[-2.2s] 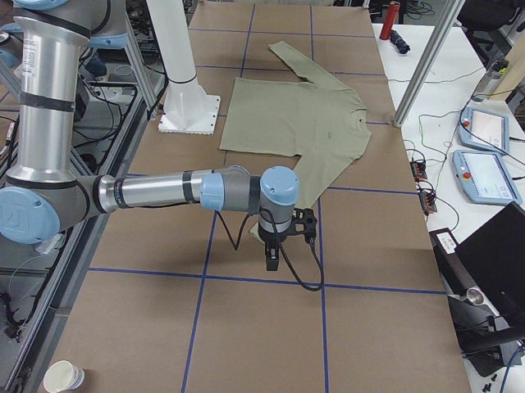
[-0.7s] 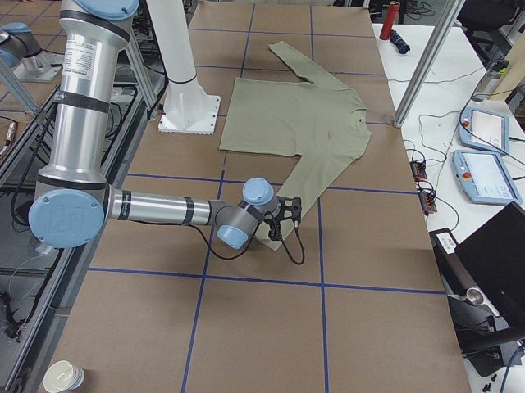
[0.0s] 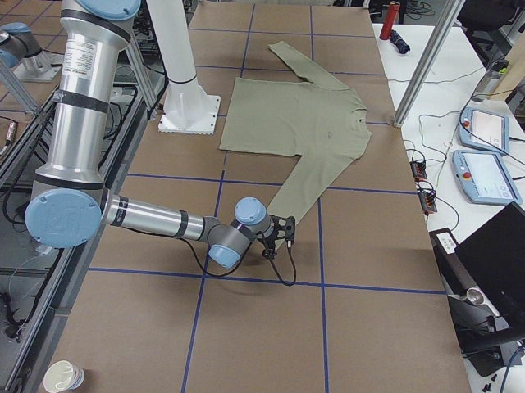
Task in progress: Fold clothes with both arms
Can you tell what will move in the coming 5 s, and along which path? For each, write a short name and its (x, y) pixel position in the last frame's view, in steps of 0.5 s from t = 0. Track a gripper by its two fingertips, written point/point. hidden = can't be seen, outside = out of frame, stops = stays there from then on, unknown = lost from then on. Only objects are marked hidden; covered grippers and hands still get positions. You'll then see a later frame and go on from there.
olive green long-sleeved shirt: (297, 131) (297, 131) (297, 131) (298, 128) (299, 124) (299, 120) (297, 116) stops
robot's right gripper: (276, 234)/(275, 253) (278, 236)/(276, 253) (278, 240)/(278, 241) (285, 210)/(285, 211) (305, 152)/(305, 153) (329, 99)/(329, 100) (336, 73)/(336, 73) (324, 69)/(324, 69) (321, 62)/(321, 62) (322, 54)/(320, 64) (330, 57)/(328, 69)

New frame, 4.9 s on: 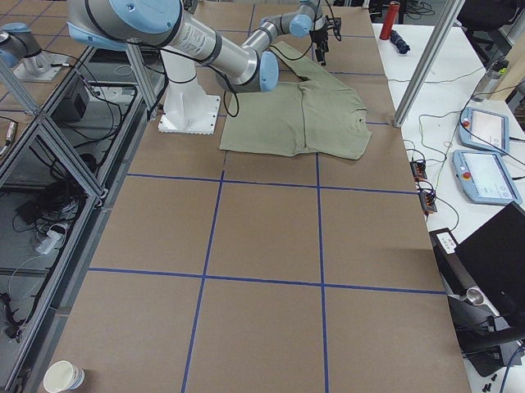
robot's left gripper: outside outside (316, 0)/(310, 6) (304, 19)/(298, 25) (289, 30)/(282, 37) (279, 39)/(272, 46) (275, 44)/(268, 50) (273, 45)/(267, 50) (272, 46)/(267, 50) (270, 48)/(268, 49) (274, 45)/(274, 45)
robot's right gripper: (327, 54)/(324, 66) (338, 71)/(340, 82) (349, 99)/(356, 112) (332, 143)/(341, 161) (308, 170)/(314, 191) (306, 172)/(311, 194) stops

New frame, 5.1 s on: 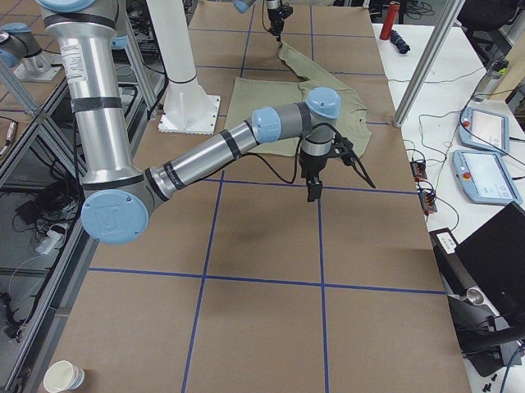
robot's left gripper: (280, 43)/(280, 43) (312, 39)/(312, 39) (325, 53)/(325, 53) (318, 90)/(318, 91) (302, 118)/(302, 118) (302, 124)/(299, 127) (308, 106)/(303, 113) (325, 71)/(319, 78) (336, 47)/(328, 53) (337, 39)/(329, 43) (337, 38)/(329, 43)
robot's right gripper: (304, 179)/(310, 201) (300, 192)/(307, 215) (299, 193)/(307, 216) (300, 192)/(307, 215) (299, 193)/(306, 216) (300, 194)/(306, 217) (310, 180)/(318, 203) (320, 144)/(325, 163) (320, 117)/(324, 130) (319, 113)/(321, 122) (314, 116)/(316, 122)

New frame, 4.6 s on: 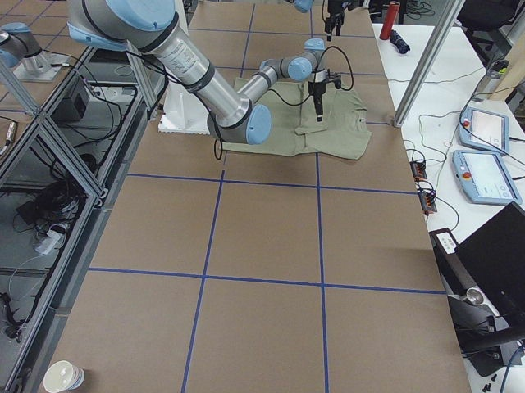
robot's left gripper: (337, 38)/(329, 43) (337, 38)/(329, 43) (337, 38)/(329, 43) (337, 38)/(329, 42) (337, 38)/(329, 42) (337, 37)/(329, 42) (337, 37)/(329, 42) (336, 37)/(328, 41) (325, 34)/(321, 39) (300, 38)/(297, 42) (274, 50)/(274, 52)
robot's right gripper: (318, 114)/(320, 122) (313, 117)/(315, 123) (312, 118)/(314, 123) (312, 121)/(313, 122) (319, 123)/(319, 123) (322, 134)/(322, 134) (325, 140)/(325, 140) (324, 135)/(328, 142) (318, 123)/(322, 137) (288, 121)/(286, 138) (258, 118)/(252, 136)

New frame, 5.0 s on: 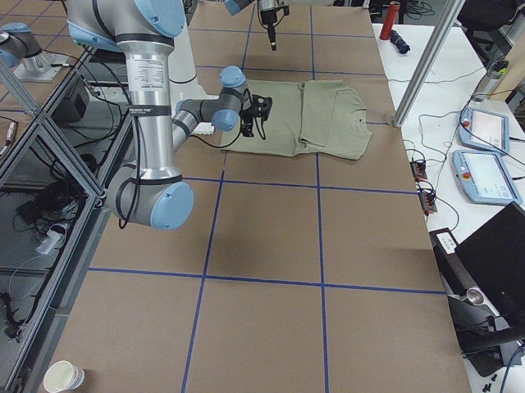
robot's left gripper: (274, 50)/(274, 53) (252, 63)/(255, 64) (242, 72)/(245, 74) (240, 78)/(243, 81) (240, 79)/(242, 82) (239, 80)/(242, 82) (238, 80)/(240, 83) (237, 81)/(239, 83) (237, 83)/(238, 83) (238, 78)/(238, 78) (238, 73)/(238, 73)
robot's right gripper: (257, 118)/(252, 136) (239, 123)/(231, 141) (237, 124)/(229, 141) (237, 124)/(229, 142) (237, 124)/(229, 142) (237, 124)/(229, 142) (237, 124)/(229, 141) (237, 123)/(229, 141) (237, 123)/(229, 141) (235, 130)/(224, 146) (232, 136)/(222, 149)

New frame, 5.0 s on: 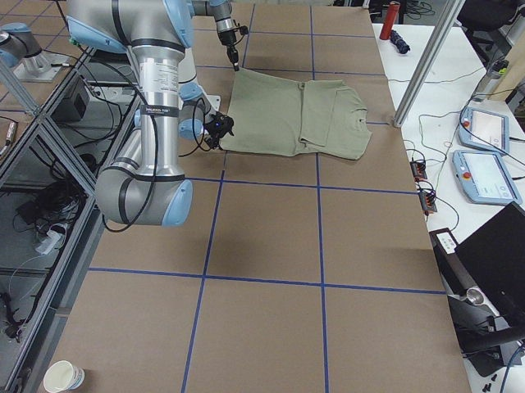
olive green long-sleeved shirt: (292, 116) (292, 116) (292, 116) (292, 116) (292, 116) (292, 116) (292, 116) (291, 114) (290, 112) (299, 114) (304, 115)
robot's left gripper: (238, 73)/(238, 73) (238, 72)/(238, 72) (238, 73)/(238, 73) (238, 73)/(238, 73) (238, 73)/(238, 73) (238, 73)/(238, 73) (233, 68)/(233, 68) (229, 36)/(229, 36) (254, 42)/(254, 42) (296, 49)/(296, 49) (320, 57)/(320, 57)
robot's right gripper: (232, 136)/(222, 149) (230, 137)/(221, 149) (229, 139)/(221, 149) (229, 140)/(222, 150) (228, 142)/(222, 151) (227, 144)/(224, 148) (224, 139)/(223, 140) (217, 108)/(217, 108) (251, 102)/(250, 103) (293, 112)/(293, 112) (321, 115)/(321, 115)

